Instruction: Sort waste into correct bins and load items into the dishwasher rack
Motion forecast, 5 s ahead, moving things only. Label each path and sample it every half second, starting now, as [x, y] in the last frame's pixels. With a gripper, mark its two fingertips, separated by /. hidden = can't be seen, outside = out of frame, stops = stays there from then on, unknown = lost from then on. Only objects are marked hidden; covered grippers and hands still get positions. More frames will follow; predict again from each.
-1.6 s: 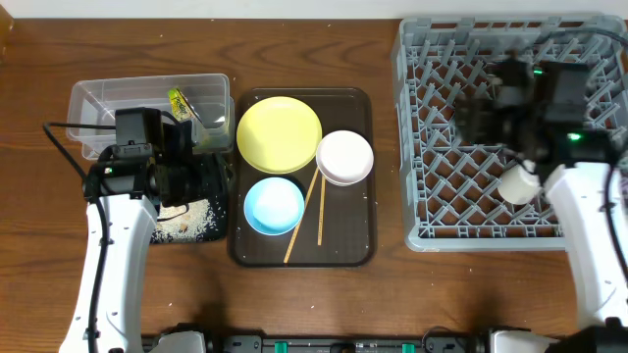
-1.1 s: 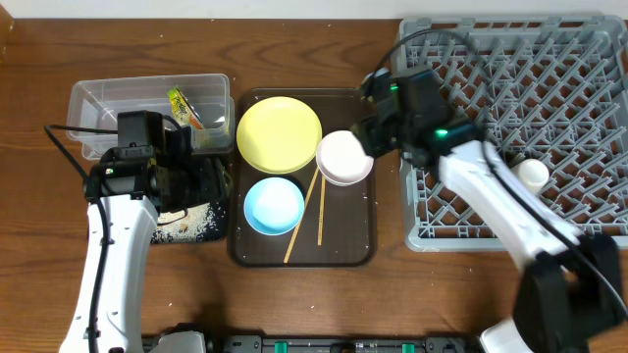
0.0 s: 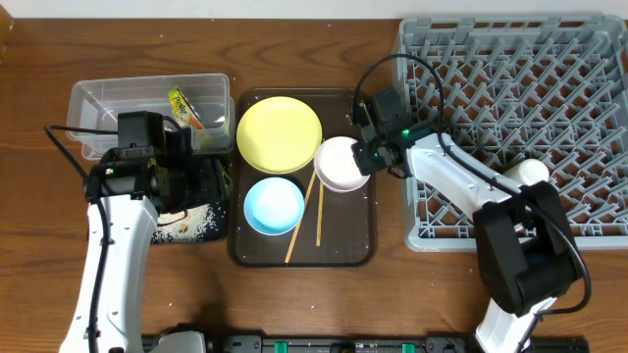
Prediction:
pink bowl: [341, 164] [388, 113] [434, 63] [459, 35] [455, 42] [450, 46] [416, 52] [410, 59] [412, 59] [412, 62] [409, 67]
robot's right gripper: [367, 152]/[367, 152] [419, 54]/[419, 54] [492, 13]/[492, 13] [477, 34]/[477, 34] [471, 49]/[471, 49] [465, 62]/[465, 62] [435, 81]/[435, 81] [431, 85]/[431, 85] [437, 72]/[437, 72] [397, 85]/[414, 79] [361, 97]/[370, 91]

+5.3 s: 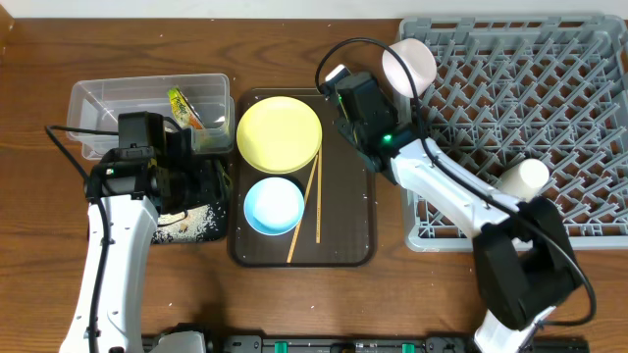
pink bowl: [409, 67] [423, 59] [440, 53] [464, 52] [463, 52] [463, 51] [461, 49] [460, 49] [464, 52] [480, 63] [478, 63]
robot's right gripper: [355, 103]/[363, 96] [397, 78]/[401, 76] [439, 71]/[441, 70] [444, 73]/[459, 71] [495, 58]/[513, 64] [480, 70]/[494, 76] [480, 70]/[490, 76] [493, 48]/[506, 55] [483, 66]/[495, 74] [492, 69]/[492, 69] [506, 47]/[506, 47]

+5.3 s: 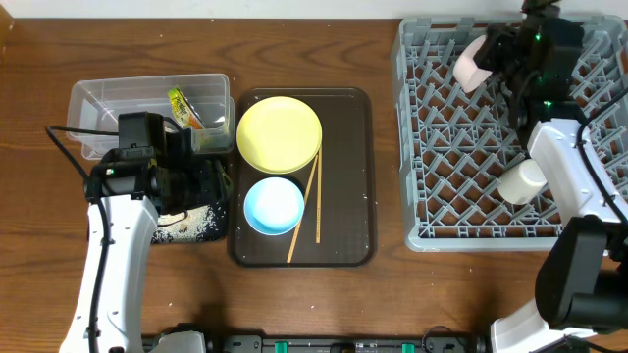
pink bowl: [477, 64] [482, 79] [487, 95] [490, 104] hidden [493, 102] stops
light blue bowl: [274, 206] [274, 206] [274, 206] [274, 206] [274, 206] [274, 206] [277, 208] [283, 213] [286, 197] [370, 56] [461, 21]
robot's left gripper: [202, 192]/[230, 183] [202, 192]/[230, 183] [202, 192]/[230, 183] [202, 193]/[230, 184] [164, 223]/[199, 201] [143, 235]/[178, 206] stops
robot's right gripper: [486, 25]/[486, 25] [462, 56]/[462, 56] [494, 63]/[494, 63] [475, 73]/[486, 76] [358, 131]/[372, 124] [299, 195]/[310, 187] [304, 197]/[306, 196] [303, 198]/[303, 198] [309, 177]/[309, 177] [415, 33]/[415, 33] [507, 1]/[507, 1]

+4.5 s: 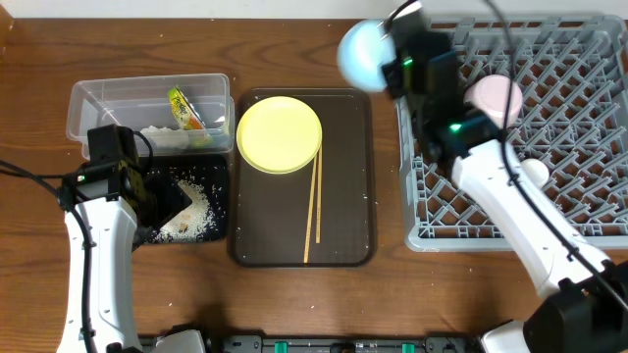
light blue bowl: [370, 56] [461, 21] [487, 24] [473, 37] [458, 50] [444, 63] hidden [442, 72] stops
yellow plate: [279, 134] [279, 134] [279, 134] [279, 134] [279, 134] [279, 134] [279, 134] [279, 134] [277, 146] [288, 145] [312, 112]
wooden chopstick: [311, 208] [311, 208] [311, 208] [311, 208] [311, 208] [311, 208] [311, 208] [311, 208] [311, 209] [341, 204] [332, 207]
wooden chopstick: [320, 188] [320, 188] [320, 188] [320, 188] [320, 188] [320, 188] [320, 188] [320, 188] [322, 190] [341, 193] [340, 187]
robot's right gripper: [415, 33]/[415, 33] [507, 1]/[507, 1] [511, 27]/[511, 27] [496, 41]/[496, 41] [477, 55]/[477, 55] [447, 73]/[472, 69] [377, 88]/[401, 82] [309, 134]/[326, 128] [313, 146]/[319, 145] [319, 146]/[319, 146] [349, 99]/[349, 99]

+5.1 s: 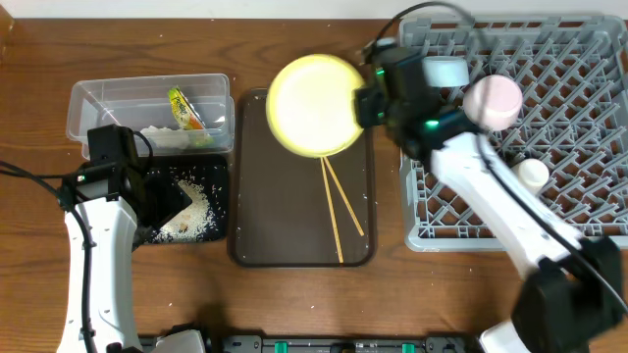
yellow plate: [317, 105] [444, 59] [466, 79] [452, 96] [439, 112] [433, 122] stops
wooden chopstick: [339, 186] [339, 186] [339, 186] [339, 186] [339, 186] [339, 186] [342, 181] [348, 167] [354, 153] [408, 141] [474, 138]
robot's right gripper: [368, 87]/[368, 87] [497, 46]/[497, 46] [506, 64]/[506, 64] [474, 73]/[474, 73] [430, 82]/[439, 79] [401, 87]/[424, 81] [334, 171]/[349, 163] [339, 202]/[348, 198] [348, 200]/[348, 200] [426, 146]/[426, 146] [478, 159]/[478, 159]

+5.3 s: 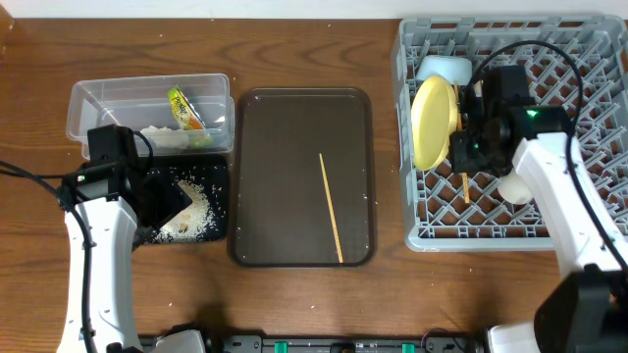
wooden chopstick: [331, 208] [331, 208] [331, 208] [331, 208] [340, 192] [363, 153] [449, 125] [463, 143] [454, 139] hidden hidden
wooden chopstick: [461, 143] [455, 152] [451, 158] stops
robot's left gripper: [142, 234]/[178, 204] [142, 234]/[178, 204] [142, 234]/[178, 204] [142, 234]/[178, 204] [142, 234]/[178, 204] [142, 234]/[178, 204] [142, 234]/[178, 204] [142, 234]/[178, 204] [142, 234]/[178, 204] [170, 208]/[210, 188] [184, 222]/[231, 212]
robot's right gripper: [462, 158]/[462, 158] [451, 151]/[471, 150] [430, 126]/[450, 122] [334, 192]/[348, 183] [331, 216]/[338, 213] [350, 188]/[350, 188] [462, 132]/[462, 132] [462, 147]/[462, 147] [447, 147]/[460, 146] [443, 123]/[471, 122] [437, 137]/[489, 137]

